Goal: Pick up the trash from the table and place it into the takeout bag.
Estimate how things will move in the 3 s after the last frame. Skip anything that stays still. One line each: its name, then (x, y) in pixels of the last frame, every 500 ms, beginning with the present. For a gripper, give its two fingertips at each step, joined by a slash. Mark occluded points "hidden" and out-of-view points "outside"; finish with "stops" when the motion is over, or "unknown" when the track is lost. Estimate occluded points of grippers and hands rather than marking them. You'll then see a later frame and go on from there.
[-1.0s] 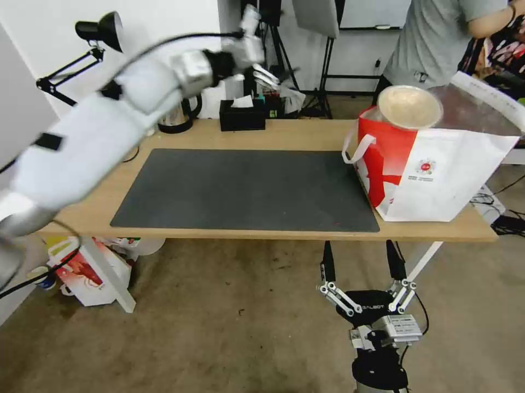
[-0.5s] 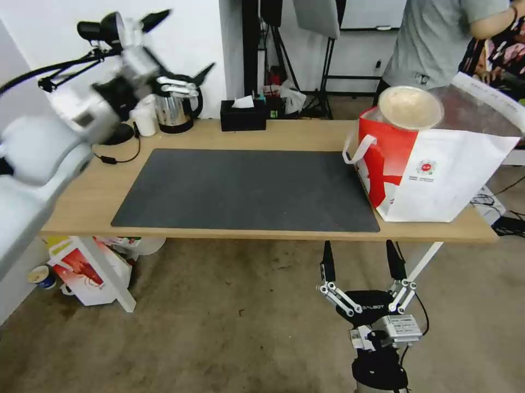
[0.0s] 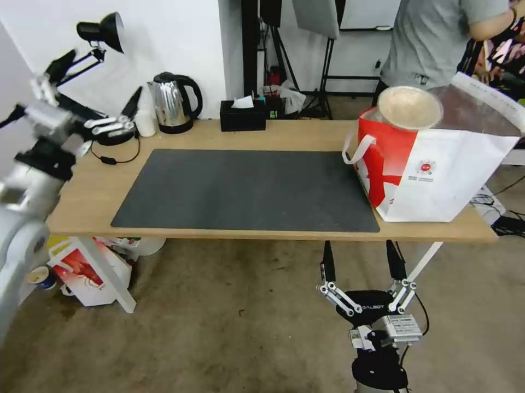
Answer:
left gripper: (75, 50)/(141, 86) (24, 124)/(98, 133) (32, 174)/(103, 176) (71, 200)/(134, 207) (91, 226)/(149, 233) (85, 240)/(144, 243) (81, 239)/(140, 242)

